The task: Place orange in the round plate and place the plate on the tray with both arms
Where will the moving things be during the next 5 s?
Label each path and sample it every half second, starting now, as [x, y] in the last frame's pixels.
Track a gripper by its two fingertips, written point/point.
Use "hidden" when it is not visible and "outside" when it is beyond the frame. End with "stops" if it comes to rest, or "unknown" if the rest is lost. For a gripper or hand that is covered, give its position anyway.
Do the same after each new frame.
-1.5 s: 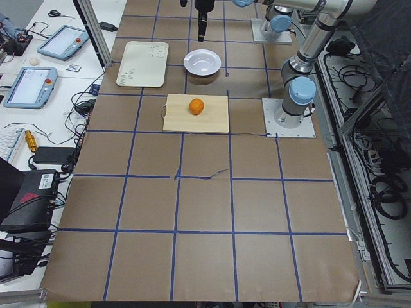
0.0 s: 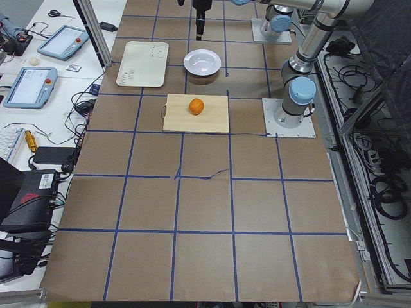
orange: [196, 107] [196, 107] [196, 107] [196, 107] [196, 107] [196, 107] [196, 107] [196, 102] [194, 94] [193, 86] [199, 67]
robot's left gripper: [199, 41]/[199, 28] [197, 41]/[198, 28] [196, 44]/[197, 31] [194, 56]/[194, 44] [193, 82]/[194, 69] [199, 104]/[199, 92] [199, 111]/[200, 99] [198, 111]/[199, 101] [196, 109]/[197, 99] [196, 92]/[196, 83] [205, 70]/[202, 61]
robot's right gripper: outside outside outside outside outside [203, 4]/outside [204, 24]/[204, 20] [205, 39]/[205, 36] [201, 47]/[202, 45] [198, 50]/[199, 49] [197, 53]/[198, 52]

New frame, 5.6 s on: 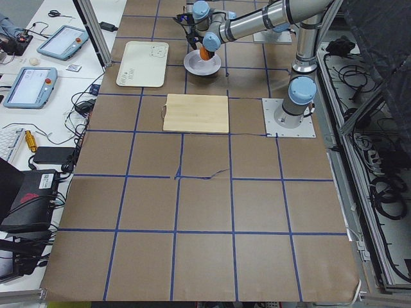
orange: [206, 53] [207, 56] [208, 58] [209, 60] [208, 60] [207, 60] [206, 60] [204, 59] [202, 58] [198, 53] [187, 44]
white round plate: [202, 62] [202, 62] [202, 62] [202, 62] [202, 62] [202, 62] [201, 62] [200, 61] [198, 59] [195, 54] [183, 45]
robot's left gripper: [212, 58]/[207, 50] [213, 64]/[208, 56] [210, 60]/[204, 49] [208, 45]/[205, 33] [204, 43]/[204, 31] [198, 42]/[199, 30] stops
robot's right gripper: [196, 47]/[196, 44] [196, 46]/[196, 43] [197, 46]/[197, 43] [197, 47]/[198, 45] [200, 51]/[200, 50] [202, 57]/[202, 55] [203, 59]/[203, 57] [202, 58]/[202, 58] [200, 56]/[200, 55] [197, 51]/[197, 51] [187, 43]/[187, 43]

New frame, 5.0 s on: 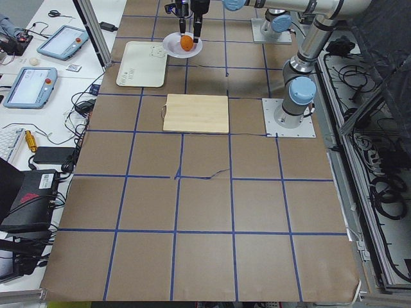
orange: [187, 43] [177, 43] [167, 45] [159, 48] [154, 50] [151, 52] [151, 54] stops
white round plate: [182, 45] [173, 44] [162, 46] [155, 49] [150, 52] [146, 54] [146, 55] stops
robot's right gripper: [186, 43]/[187, 43] [176, 42]/[176, 42] [168, 44]/[168, 44] [160, 47]/[161, 47] [155, 49]/[156, 49] [154, 51]/[154, 51] [154, 52]/[154, 53] [152, 51]/[155, 51] [152, 44]/[155, 42] [158, 28]/[161, 24] [177, 6]/[179, 0]

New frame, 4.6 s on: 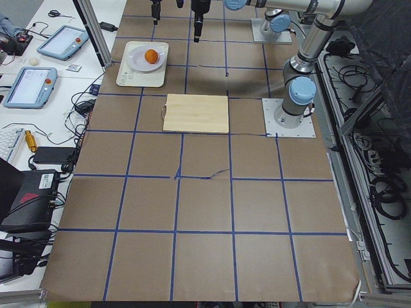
robot's right gripper: [161, 24]/[164, 19] [182, 1]/outside outside outside outside outside outside stops

